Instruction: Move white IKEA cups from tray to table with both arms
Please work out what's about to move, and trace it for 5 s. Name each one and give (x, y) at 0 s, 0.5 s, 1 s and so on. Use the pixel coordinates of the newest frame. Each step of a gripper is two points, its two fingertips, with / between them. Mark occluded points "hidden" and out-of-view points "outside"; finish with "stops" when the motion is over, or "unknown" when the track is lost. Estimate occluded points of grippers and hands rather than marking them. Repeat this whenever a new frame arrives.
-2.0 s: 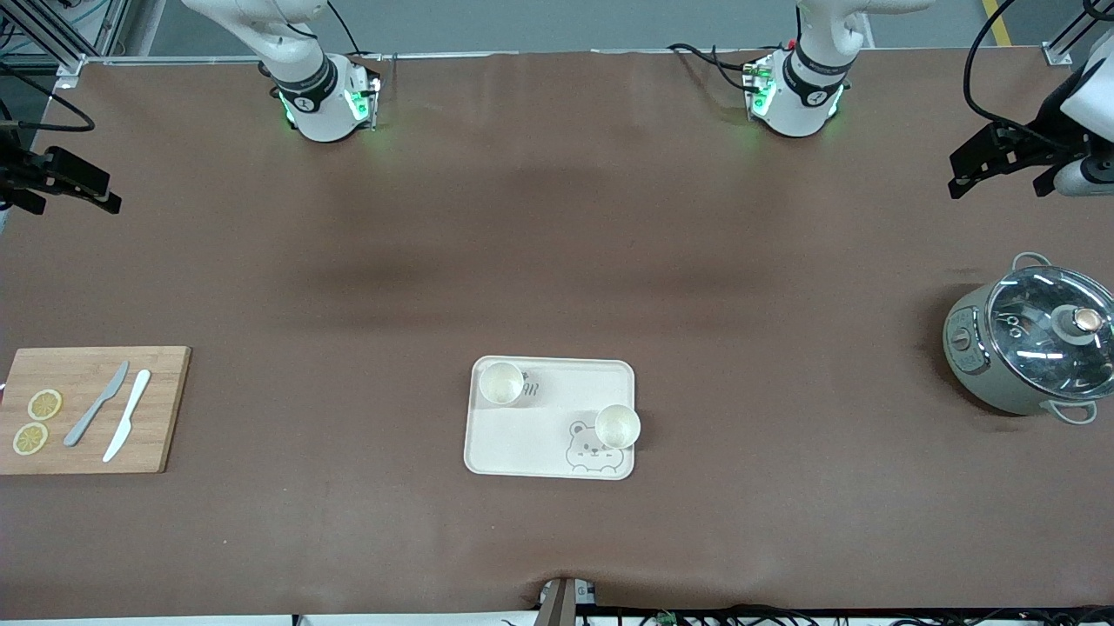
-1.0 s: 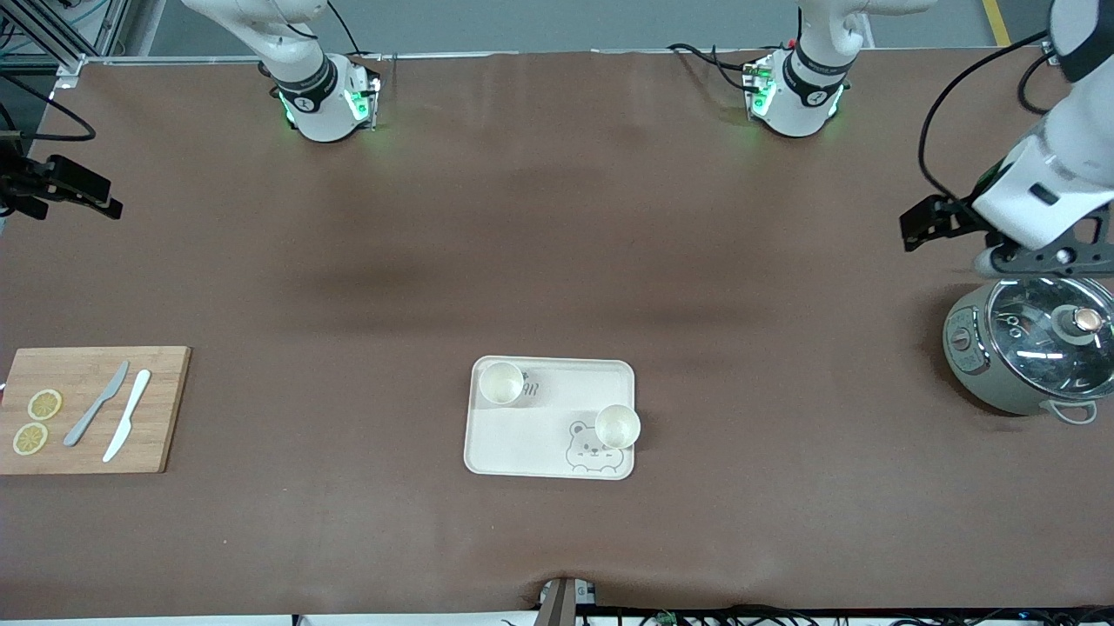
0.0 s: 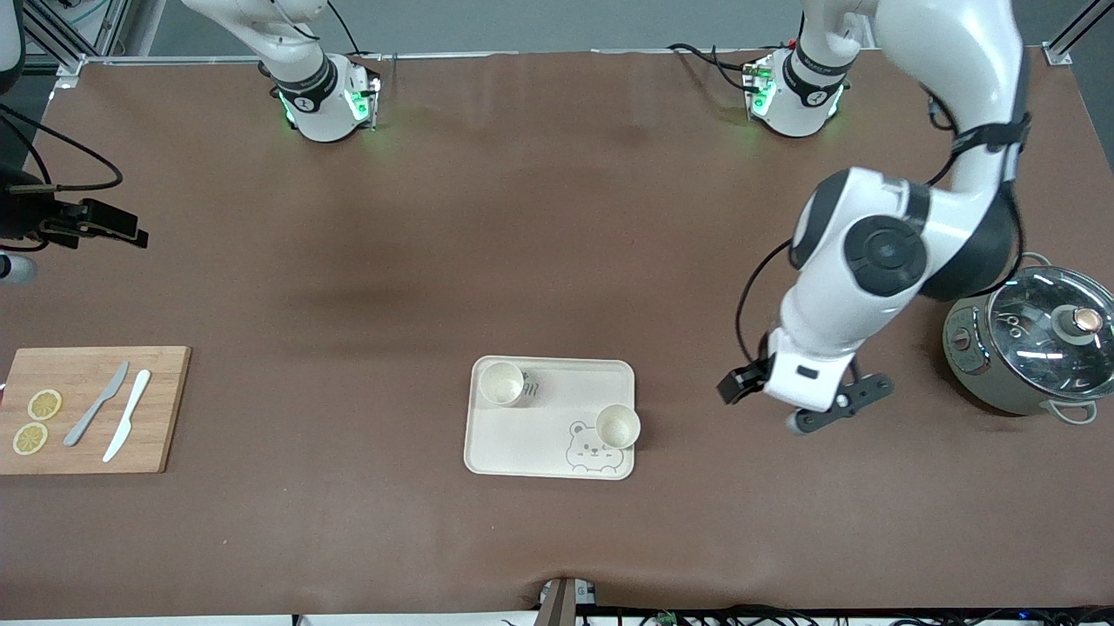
white cup: (503, 384) (503, 384) (503, 384) (503, 384) (503, 384) (503, 384) (503, 384) (503, 384) (496, 380) (478, 369) (368, 344)
white cup: (616, 426) (616, 426) (616, 426) (616, 426) (616, 426) (622, 428) (679, 424) (758, 398) (795, 353) (809, 329) (789, 330)
robot's left gripper: (733, 398)/(785, 374) (673, 431)/(719, 405) (645, 430)/(687, 406) (621, 430)/(653, 414) (627, 423)/(635, 419) (632, 423)/(633, 423) (698, 426)/(699, 425) (783, 395)/(784, 395) (817, 342)/(818, 341) (829, 322)/(830, 321) (805, 324)/(806, 324)
robot's right gripper: (80, 242)/(144, 241) (117, 290)/(175, 289) (204, 335)/(255, 337) (279, 346)/(325, 358) (344, 347)/(386, 369) (416, 349)/(452, 378) (446, 358)/(478, 389) (473, 359)/(495, 381) (494, 370)/(497, 372) (476, 363)/(477, 364) (349, 336)/(350, 336)

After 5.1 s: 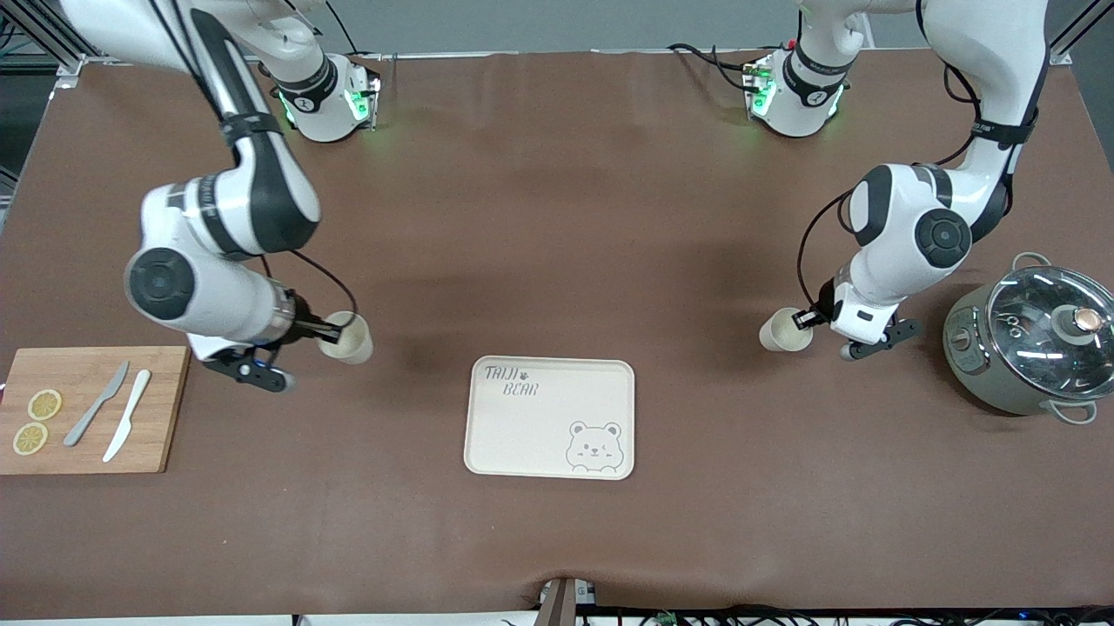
white cup: (346, 339) (279, 322) (259, 323) stops
robot's left gripper: (803, 326)/(804, 326) (798, 333)/(815, 326) (809, 338)/(851, 318) (828, 339)/(874, 318) (865, 338)/(921, 321) (904, 309)/(969, 295) (950, 265)/(1021, 248) (960, 213)/(1036, 197) (951, 209)/(1027, 198) (949, 213)/(1027, 211) (948, 211)/(1025, 210)
robot's right gripper: (328, 331)/(329, 331) (249, 319)/(250, 319) (239, 322)/(240, 322) (238, 321)/(239, 321) (222, 312)/(247, 310) (154, 320)/(204, 312) (90, 320)/(155, 306) (63, 224)/(133, 223) (61, 165)/(132, 165) (68, 179)/(142, 179) (50, 204)/(125, 206)

